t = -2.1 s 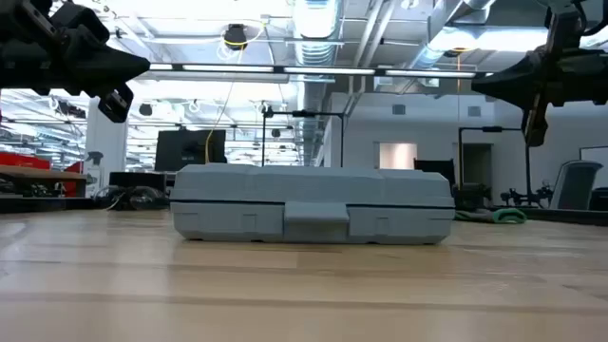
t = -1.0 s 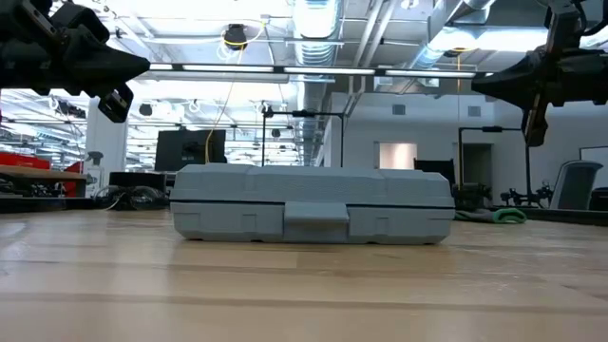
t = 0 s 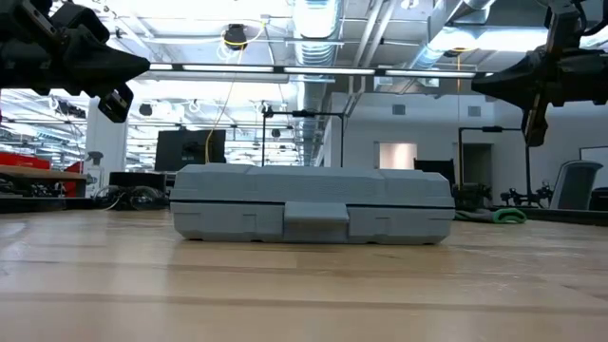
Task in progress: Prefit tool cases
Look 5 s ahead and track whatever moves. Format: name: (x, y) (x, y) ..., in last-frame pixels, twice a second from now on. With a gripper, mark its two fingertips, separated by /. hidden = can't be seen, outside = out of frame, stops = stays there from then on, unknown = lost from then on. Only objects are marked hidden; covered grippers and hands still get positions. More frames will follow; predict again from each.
left gripper: (150, 64)/(147, 67) (157, 70)/(154, 74) (163, 76)/(161, 80) (168, 80)/(166, 84) (169, 75)/(167, 78) (170, 70)/(168, 73) (176, 62)/(174, 65) (205, 41)/(203, 46) (235, 21)/(232, 26) (232, 127)/(223, 130) (220, 198)/(215, 198)
right gripper: (471, 84)/(472, 88) (471, 82)/(472, 87) (471, 81)/(472, 86) (471, 76)/(472, 81) (473, 59)/(474, 63) (474, 41)/(475, 46) (470, 25)/(471, 29) (442, 14)/(444, 18) (415, 3)/(417, 8) (424, 56)/(429, 63) (420, 119)/(428, 128)

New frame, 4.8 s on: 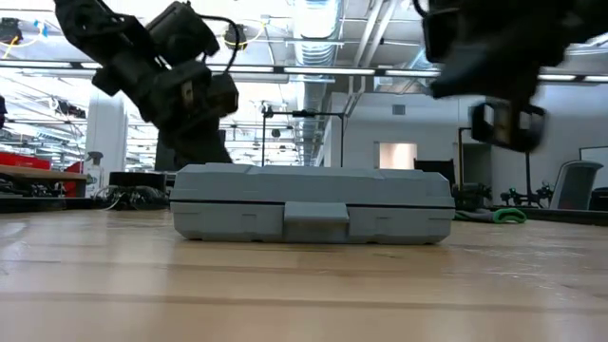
gray plastic tool case: (313, 204) (313, 205) (303, 199) (288, 196) (287, 205) (276, 205) (260, 204) (260, 204) (298, 205) (350, 207) (360, 207)
left gripper: (230, 190)/(219, 192) (205, 211)/(210, 208) (195, 211)/(210, 205) (195, 201)/(210, 193) (192, 214)/(203, 207) (198, 215)/(209, 209) (190, 219)/(203, 213) (185, 226)/(198, 219) (219, 230)/(228, 225) (252, 234)/(258, 229) (253, 234)/(259, 230)
right gripper: (429, 88)/(436, 96) (407, 164)/(416, 177) (383, 212)/(391, 226) (388, 215)/(393, 225) (406, 218)/(414, 228) (374, 217)/(384, 227) (354, 207)/(368, 216) (350, 207)/(378, 215) (384, 208)/(408, 216) (444, 212)/(455, 222) (469, 228)/(482, 237)

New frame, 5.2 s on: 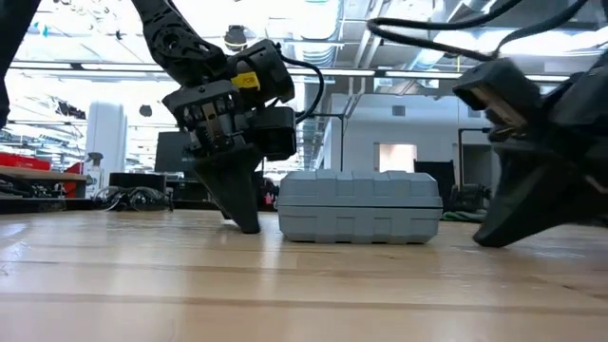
gray plastic tool case: (360, 207) (364, 207) (372, 206) (359, 195) (344, 180) (332, 163) (342, 181) (366, 206) (366, 206) (365, 202) (359, 195)
left gripper: (253, 234)/(259, 230) (275, 231)/(283, 226) (281, 230)/(288, 225) (279, 230)/(286, 226) (277, 230)/(285, 226) (277, 230)/(286, 226) (277, 230)/(285, 226) (281, 230)/(288, 226) (287, 229)/(294, 225) stops
right gripper: (473, 237)/(487, 246) (448, 228)/(459, 237) (440, 217)/(447, 227) (424, 185)/(431, 195) (408, 151)/(415, 162) (394, 124)/(400, 137) (405, 147)/(412, 157) (435, 193)/(442, 204) (435, 216)/(442, 225) (409, 198)/(417, 206) (401, 186)/(409, 195)

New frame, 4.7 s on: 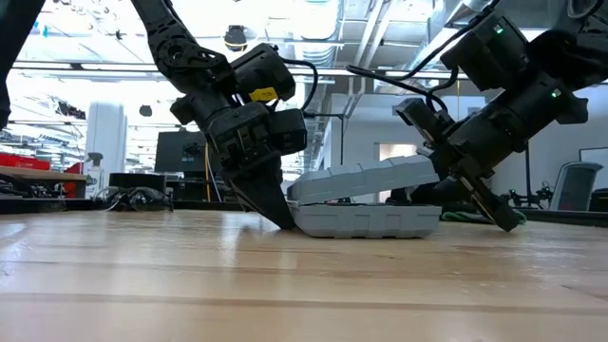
gray plastic tool case: (364, 199) (355, 192) (356, 186) (387, 181) (416, 186) (408, 220) (398, 221) (391, 222) (401, 223) (402, 223) (393, 224)
red-handled pliers: hidden hidden (344, 161) hidden hidden (306, 202) (303, 203) (306, 203) (338, 204) (352, 204) (341, 204)
left gripper: (288, 229)/(295, 225) (284, 229)/(292, 225) (289, 229)/(296, 225) (289, 217)/(296, 212) (283, 192)/(290, 187) (269, 141)/(275, 136) (275, 177)/(282, 172) (279, 206)/(288, 202) (298, 183)/(306, 178) (301, 185)/(309, 180) (282, 198)/(291, 193)
right gripper: (403, 192)/(410, 200) (399, 181)/(408, 191) (389, 151)/(395, 160) (380, 133)/(385, 142) (363, 128)/(369, 137) (348, 147)/(353, 154) (402, 177)/(410, 183) (444, 205)/(454, 209) (465, 190)/(474, 194) (474, 192)/(483, 197) (477, 204)/(487, 210)

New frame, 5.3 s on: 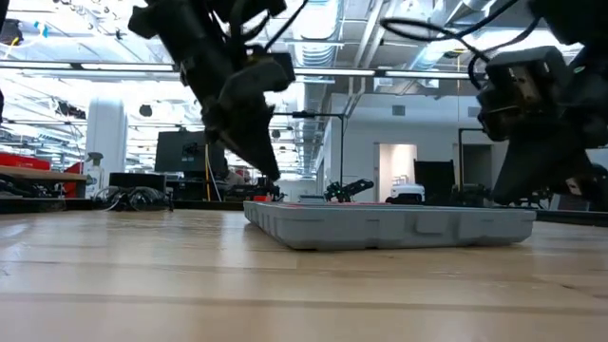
gray plastic tool case: (389, 225) (389, 225) (370, 228) (378, 232) stops
red-handled pliers: (333, 204) (333, 204) (364, 204) (375, 204) stops
left gripper: (273, 181)/(280, 176) (275, 202)/(282, 199) (267, 207)/(276, 203) (271, 173)/(278, 167) (294, 135)/(300, 129) (297, 136)/(303, 129) (298, 130)/(304, 123) (277, 154)/(284, 148) (268, 163)/(274, 158) (255, 166)/(260, 160) (241, 178)/(248, 172)
right gripper: (490, 197)/(501, 204) (460, 204)/(470, 211) (470, 208)/(482, 215) (491, 166)/(502, 175) (468, 115)/(476, 124) (429, 99)/(435, 109) (401, 96)/(407, 106) (382, 105)/(388, 112) (376, 109)/(382, 116) (331, 154)/(339, 162) (355, 172)/(364, 180)

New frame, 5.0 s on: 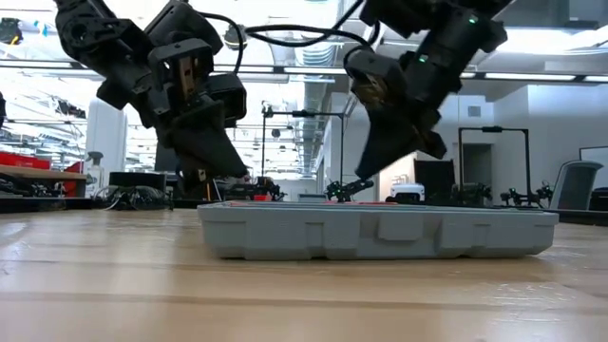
gray plastic tool case: (378, 232) (378, 232) (372, 232) (372, 232) (373, 232) (374, 232) (375, 232) (367, 233) (357, 235) (337, 237) (317, 238)
red-handled pliers: (375, 204) (375, 204) (371, 204) (371, 204) (371, 204) (372, 204) (373, 204) (365, 204) (355, 204) (334, 201) (313, 199)
left gripper: (241, 178)/(248, 172) (220, 204)/(231, 199) (213, 208)/(224, 203) (213, 208)/(224, 203) (213, 208)/(224, 203) (214, 207)/(225, 202) (215, 206)/(225, 201) (213, 209)/(224, 204) stops
right gripper: (355, 172)/(364, 180) (380, 202)/(390, 206) (373, 197)/(383, 204) (371, 195)/(380, 203) (373, 192)/(382, 203) (375, 188)/(385, 203) (378, 184)/(388, 202) (367, 194)/(387, 202) (357, 201)/(383, 202) (350, 197)/(372, 202) (342, 193)/(361, 202)

